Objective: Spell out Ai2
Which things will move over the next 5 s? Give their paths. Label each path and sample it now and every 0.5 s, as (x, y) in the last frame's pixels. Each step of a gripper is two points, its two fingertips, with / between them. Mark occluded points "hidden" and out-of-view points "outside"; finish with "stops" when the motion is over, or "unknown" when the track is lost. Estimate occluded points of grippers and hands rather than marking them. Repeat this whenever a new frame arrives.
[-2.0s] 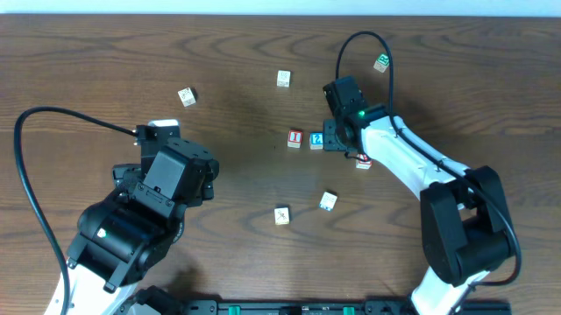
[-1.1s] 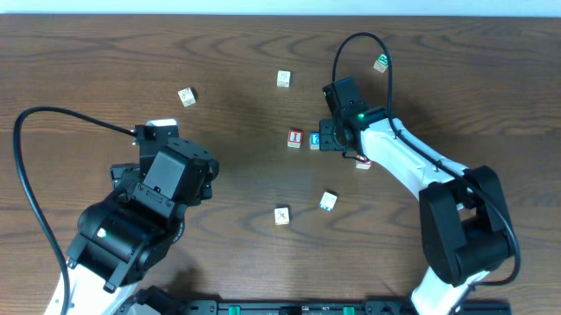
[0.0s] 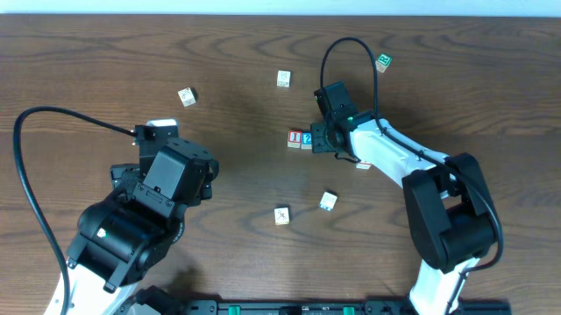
robot's left gripper: (137, 166)/(192, 161) (137, 166)/(192, 161) (135, 165)/(190, 160) (135, 165)/(189, 160) (134, 165)/(189, 159) (134, 165)/(189, 159) (133, 162)/(188, 156) (133, 162)/(188, 156) (127, 151)/(185, 146) stops
robot's right gripper: (318, 139)/(337, 138) (323, 142)/(341, 141) (360, 136)/(384, 139) (355, 159)/(381, 163) (353, 154)/(372, 157) (356, 160)/(366, 161) (332, 168)/(341, 169) (290, 159)/(300, 158) (259, 166)/(268, 164) (260, 169)/(269, 167) (259, 172)/(268, 170)

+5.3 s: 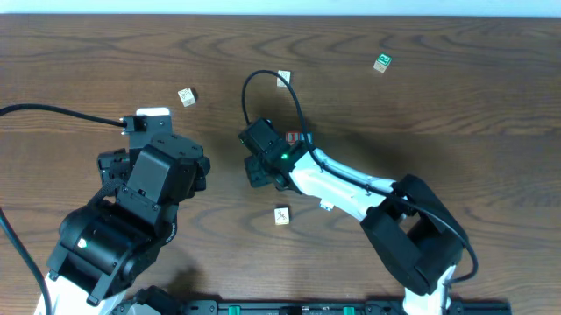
robot's left gripper: (127, 151)/(185, 147) (123, 147)/(182, 142) (108, 138)/(172, 129) (110, 130)/(174, 121) (142, 122)/(201, 121) (213, 89)/(264, 98) (214, 113)/(256, 120) (227, 169)/(267, 177) (231, 168)/(270, 178) (245, 165)/(273, 172) (243, 158)/(268, 170)
robot's right gripper: (255, 170)/(267, 167) (261, 151)/(286, 144) (389, 120)/(423, 125) (459, 132)/(517, 151) stops

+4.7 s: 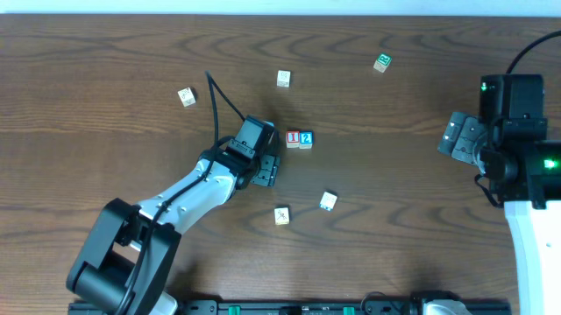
robot's left gripper: (245, 160)/(271, 167) (247, 154)/(269, 168) (250, 162)/(262, 172) (242, 161)/(257, 163) (239, 152)/(255, 145) (235, 176)/(258, 180) (208, 125)/(239, 142) (226, 126)/(251, 153) (235, 123)/(255, 148) (239, 129)/(253, 146) (242, 132)/(251, 143)

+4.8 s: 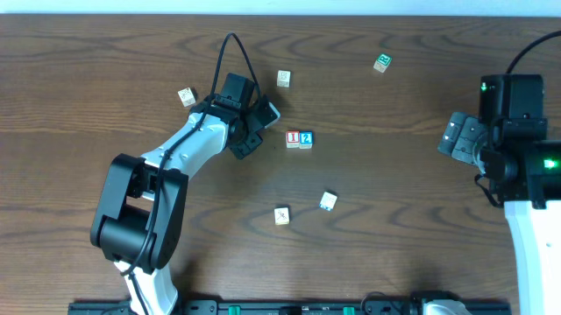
robot's left gripper: (241, 131)/(252, 144) (242, 133)/(251, 141) (243, 134)/(253, 136) (252, 138)/(262, 139) (262, 140)/(272, 140) (257, 138)/(276, 139) (248, 134)/(266, 135) (232, 128)/(249, 129) (236, 133)/(253, 134) (240, 137)/(257, 138) (242, 135)/(259, 136)

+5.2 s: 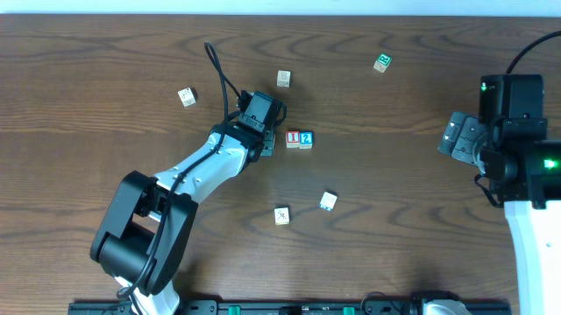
red letter A block: (268, 141) (268, 141) (268, 141) (272, 140) (275, 140) (278, 140) stops
robot's left gripper: (242, 135)/(259, 136) (239, 133)/(256, 135) (238, 134)/(255, 135) (245, 134)/(261, 136) (249, 134)/(266, 136) (253, 134)/(269, 136) (253, 134)/(270, 136) (255, 133)/(272, 134) (235, 138)/(252, 140) (186, 132)/(233, 145) (160, 125)/(214, 137)

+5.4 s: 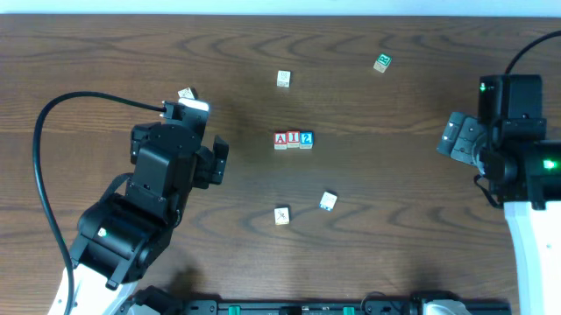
robot's left gripper: (161, 125)/(215, 137) (92, 168)/(158, 173) (34, 236)/(105, 227) (109, 227)/(160, 223) (125, 232)/(171, 231) (125, 231)/(172, 230) (126, 210)/(173, 207) (128, 207)/(175, 204) (131, 224)/(176, 223) (118, 229)/(164, 222) (108, 235)/(153, 223)
robot's right gripper: (459, 132)/(517, 151) (505, 171)/outside (520, 222)/outside (458, 220)/(512, 244) (432, 226)/(479, 245) (421, 229)/(465, 247) (421, 226)/(465, 244) (436, 171)/(478, 192) (429, 179)/(470, 199) (445, 177)/(484, 201) (452, 177)/(491, 201)

